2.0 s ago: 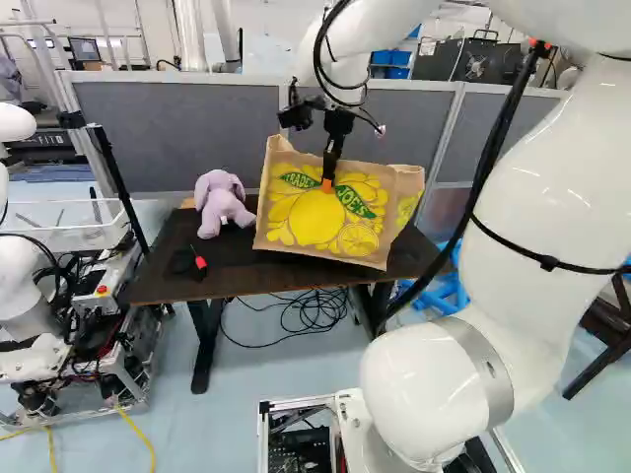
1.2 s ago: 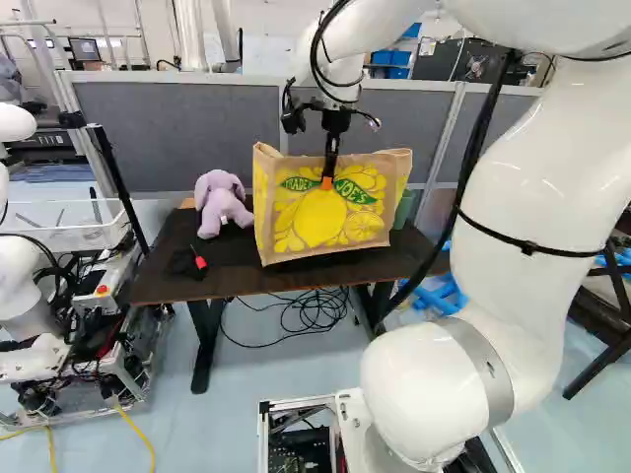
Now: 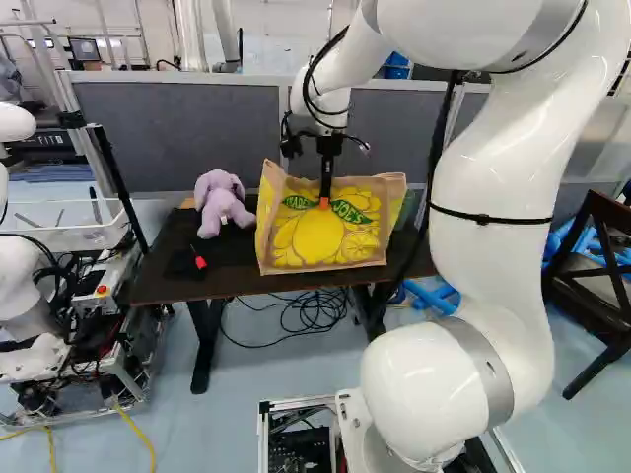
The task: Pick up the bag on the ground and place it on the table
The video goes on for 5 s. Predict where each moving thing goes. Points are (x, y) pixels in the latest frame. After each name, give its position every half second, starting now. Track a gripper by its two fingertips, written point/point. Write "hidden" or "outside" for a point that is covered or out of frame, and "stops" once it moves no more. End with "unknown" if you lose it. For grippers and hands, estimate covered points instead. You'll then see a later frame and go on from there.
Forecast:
yellow lemon-print tote bag: (328, 220) (330, 220) (330, 220) (330, 220) (330, 220) (330, 218) (329, 206) (326, 189) (324, 176) stops
robot's right gripper: (321, 209)/(321, 208) (321, 214)/(322, 200) (322, 208)/(323, 186) (326, 198)/(327, 176) (332, 188)/(332, 167) stops

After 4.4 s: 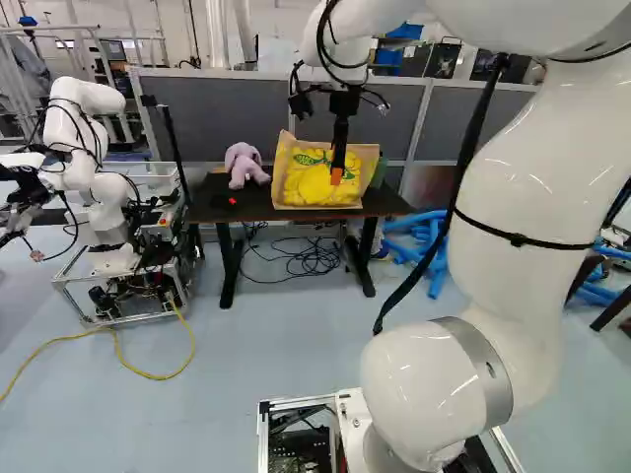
robot's right gripper: (333, 184)/(333, 164) (333, 184)/(333, 164) (332, 186)/(334, 165) (329, 190)/(335, 167) (326, 196)/(338, 171) (323, 203)/(341, 177) (320, 208)/(347, 183) (320, 210)/(353, 191) (321, 211)/(359, 198) (323, 212)/(364, 204) (325, 212)/(367, 208)

